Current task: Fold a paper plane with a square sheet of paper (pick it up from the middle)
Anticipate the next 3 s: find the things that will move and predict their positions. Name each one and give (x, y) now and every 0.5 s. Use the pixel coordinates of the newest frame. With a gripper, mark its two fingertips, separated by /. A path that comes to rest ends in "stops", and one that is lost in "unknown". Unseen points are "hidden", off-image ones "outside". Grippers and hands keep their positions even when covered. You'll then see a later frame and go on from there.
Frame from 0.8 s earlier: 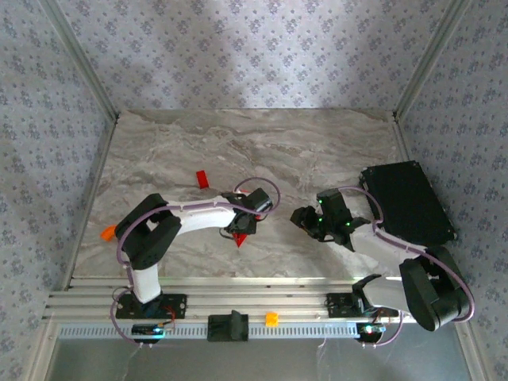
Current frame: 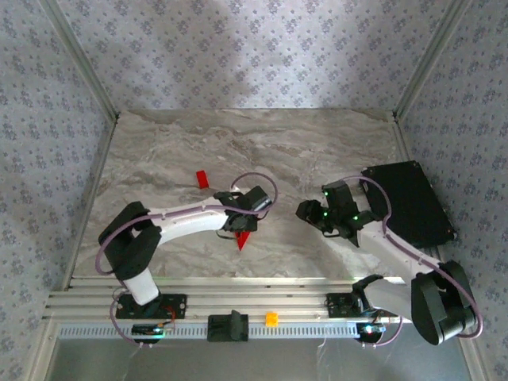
robot's left gripper: (236, 222)/(248, 221) (193, 199)/(216, 195) (123, 189)/(151, 178) (135, 184)/(162, 179) stops
robot's right gripper: (299, 211)/(308, 217) (343, 186)/(365, 192) (336, 192)/(357, 192) (335, 188)/(355, 187) (337, 182)/(363, 182) stops

